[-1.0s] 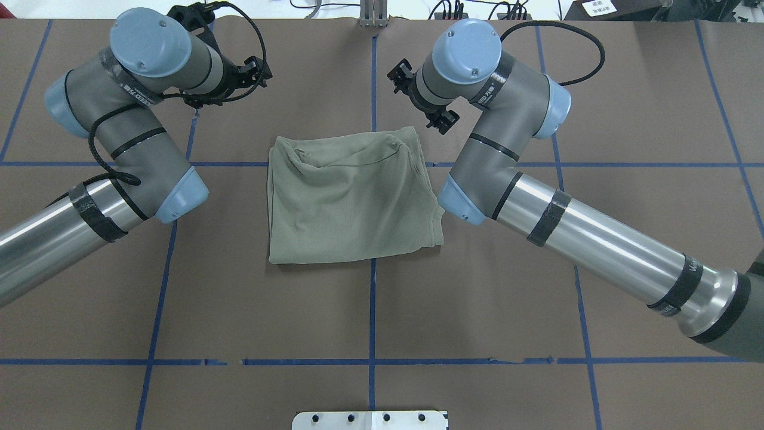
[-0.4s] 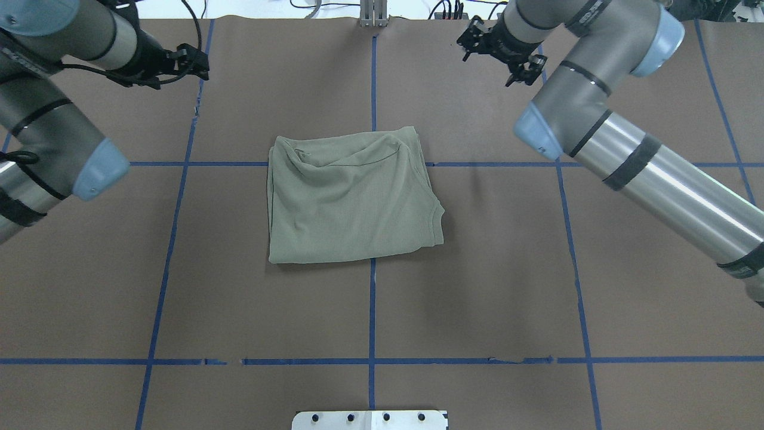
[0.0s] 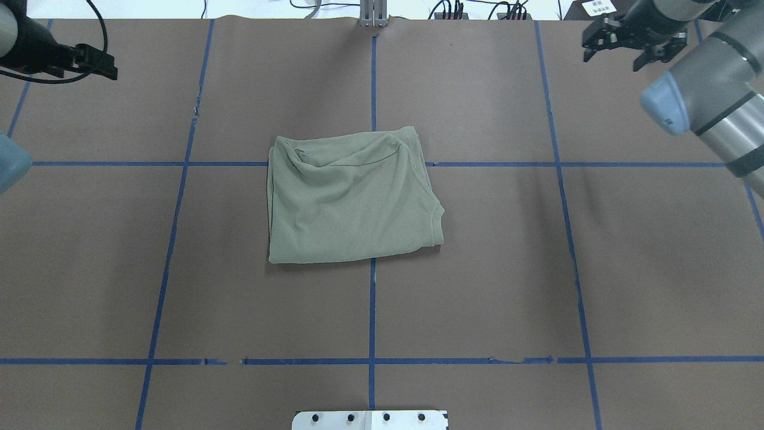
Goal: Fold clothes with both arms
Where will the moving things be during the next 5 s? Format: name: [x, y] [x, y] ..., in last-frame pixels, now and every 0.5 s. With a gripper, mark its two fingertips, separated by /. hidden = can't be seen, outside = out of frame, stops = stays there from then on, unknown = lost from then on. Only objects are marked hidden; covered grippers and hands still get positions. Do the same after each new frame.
robot's left gripper: [60, 72]/[110, 75] outside outside outside outside outside stops
robot's right gripper: [591, 61]/[636, 68] [726, 108]/outside outside outside outside outside outside outside outside outside outside

